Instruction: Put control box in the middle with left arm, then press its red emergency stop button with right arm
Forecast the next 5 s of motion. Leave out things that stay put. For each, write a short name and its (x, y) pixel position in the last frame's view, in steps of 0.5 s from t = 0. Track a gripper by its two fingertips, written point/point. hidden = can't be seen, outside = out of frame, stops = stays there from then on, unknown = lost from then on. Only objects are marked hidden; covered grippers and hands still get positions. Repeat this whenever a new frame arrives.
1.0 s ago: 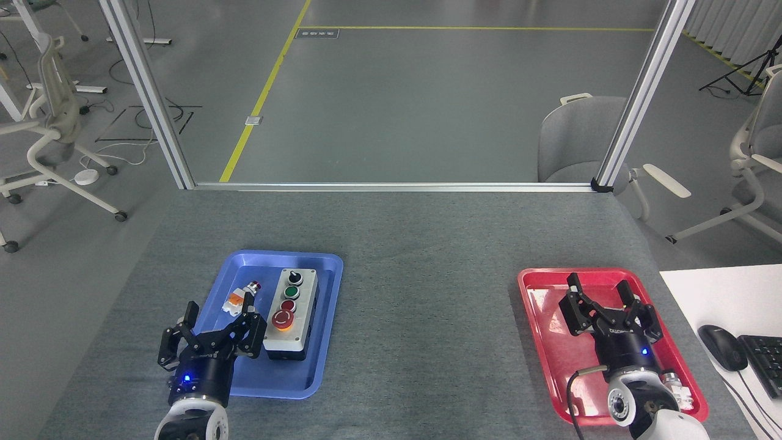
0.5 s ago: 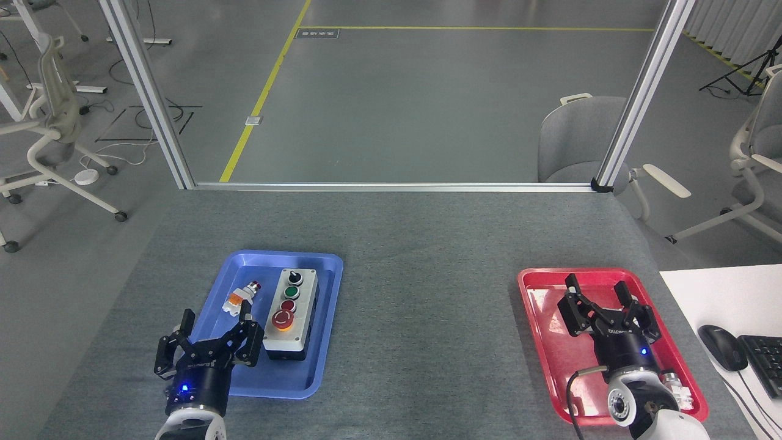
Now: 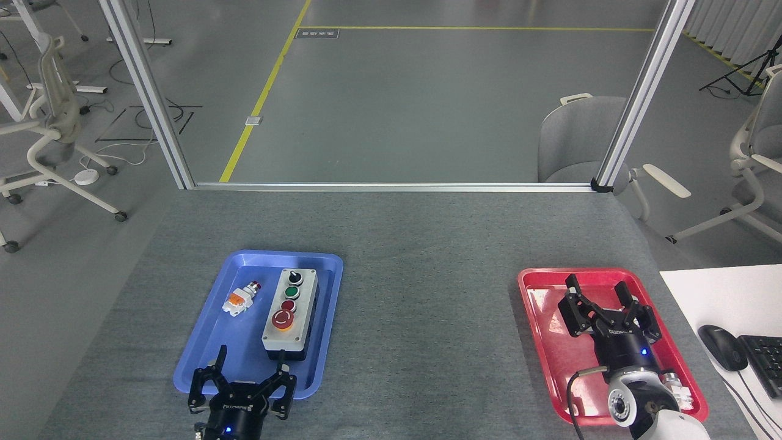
grey control box with buttons: (291, 313) (291, 313) (290, 313) (288, 312) (286, 306) (300, 292) (336, 275) (436, 321) (442, 333) (441, 337) (444, 347)
robot's left gripper: (223, 347)/(276, 349) (253, 348)/(302, 349) (252, 342)/(299, 341) (253, 334)/(298, 331) (277, 321)/(281, 321) (275, 302)/(275, 302) (325, 291)/(325, 291) (423, 332)/(423, 332) (427, 340)/(433, 344) (411, 332)/(451, 357) (377, 368)/(420, 391)

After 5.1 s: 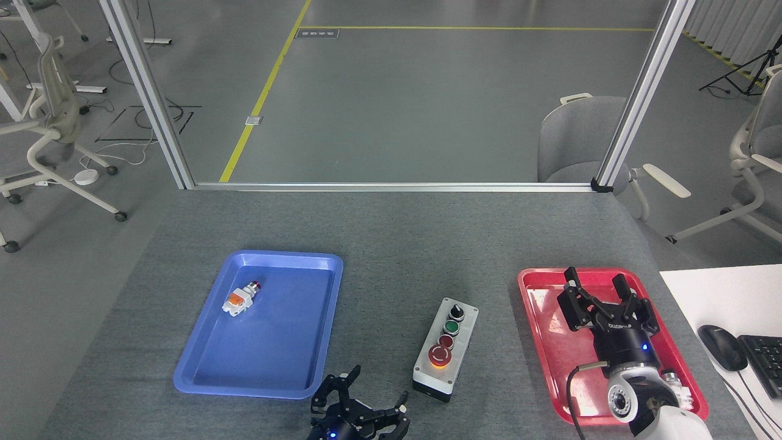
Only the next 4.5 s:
robot's left gripper: (360, 368)/(403, 389) (208, 332)/(258, 335) (132, 313)/(186, 300) (135, 319)/(187, 304) (136, 318)/(189, 303) (149, 313)/(200, 301) (195, 335)/(242, 323) (201, 334)/(248, 321) (216, 334)/(263, 324) (215, 335)/(261, 324)
robot's right gripper: (613, 275)/(570, 270) (562, 259)/(562, 259) (478, 290)/(478, 290) (435, 324)/(435, 324) (436, 340)/(436, 340) (434, 353)/(434, 353) (481, 287)/(456, 301) (570, 260)/(538, 261) (614, 286)/(569, 286) (606, 296)/(559, 296)

